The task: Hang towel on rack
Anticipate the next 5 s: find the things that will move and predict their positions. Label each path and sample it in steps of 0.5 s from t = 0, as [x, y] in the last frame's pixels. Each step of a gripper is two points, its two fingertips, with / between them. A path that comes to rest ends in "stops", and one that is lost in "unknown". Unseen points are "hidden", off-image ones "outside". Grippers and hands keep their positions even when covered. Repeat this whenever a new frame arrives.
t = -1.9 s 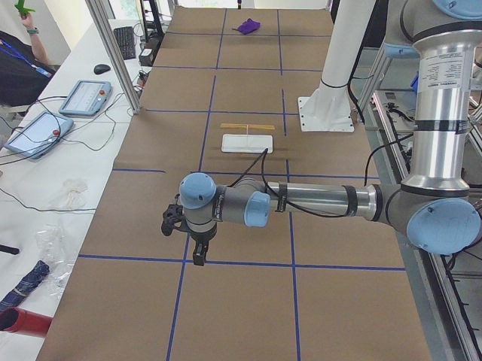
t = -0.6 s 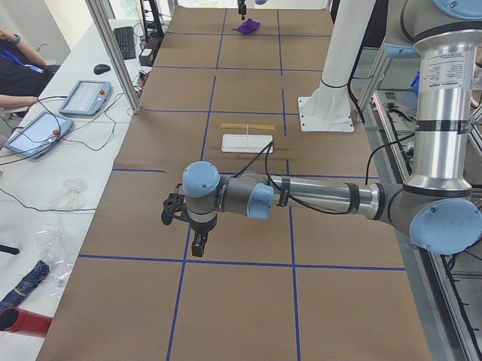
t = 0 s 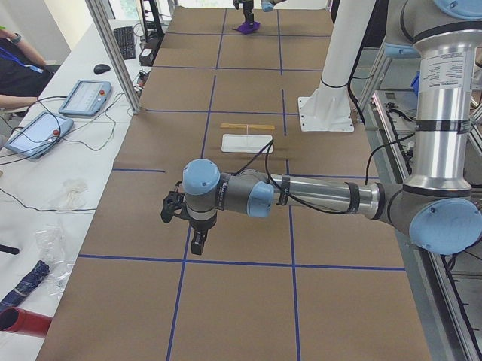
purple towel: [247, 26] [247, 26] [246, 25] [237, 25] [223, 29] [208, 33] [214, 47] [227, 63] [237, 76] stops
robot's left gripper: [200, 250]/[207, 224] [199, 249]/[207, 223] [199, 249]/[207, 223] [197, 247]/[206, 222] [177, 228]/[190, 205] [163, 193]/[175, 172] [180, 147]/[184, 125] [205, 104]/[200, 83] [222, 83]/[217, 63] [228, 79]/[223, 59] [228, 76]/[225, 61]
robot's right gripper: [253, 31]/[249, 26] [255, 33]/[251, 28] [252, 32]/[252, 31] [242, 16]/[242, 16] [219, 6]/[219, 5] [208, 29]/[207, 28] [217, 54]/[216, 54] [230, 71]/[229, 70] [237, 75]/[236, 74] stops

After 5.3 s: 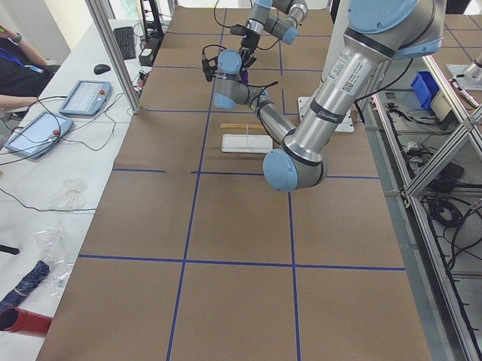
purple towel: [239, 80] hidden hidden hidden [220, 90] [227, 90] [235, 95] [241, 106] [246, 117] [249, 124] [250, 126]
robot's left gripper: [228, 73]/[226, 64] [228, 69]/[228, 69] [228, 69]/[228, 68] [227, 69]/[227, 68] [220, 71]/[220, 70] [225, 65]/[225, 64] [232, 76]/[232, 75] [234, 88]/[234, 88] [243, 100]/[243, 99] [247, 108]/[247, 108] [246, 107]/[246, 105]
robot's right gripper: [239, 76]/[238, 76] [241, 77]/[239, 76] [248, 74]/[239, 71] [252, 63]/[241, 58] [239, 41]/[234, 33] [233, 31]/[231, 21] stops

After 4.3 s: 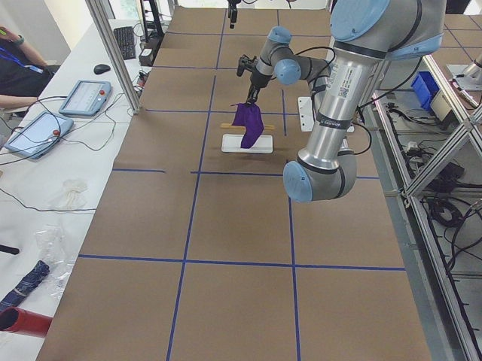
robot's left gripper: [246, 106]/[246, 106] [246, 108]/[246, 107] [244, 107]/[246, 99] [226, 109]/[232, 98] [196, 127]/[207, 115] [166, 180]/[181, 163] [176, 243]/[190, 219] [192, 268]/[201, 241] [197, 269]/[204, 242] stops
robot's right gripper: [233, 30]/[232, 21] [234, 30]/[232, 21] [235, 30]/[233, 21] [237, 26]/[234, 15] [237, 15]/[233, 6] [236, 2]/outside [235, 1]/outside [234, 8]/[233, 3] stops

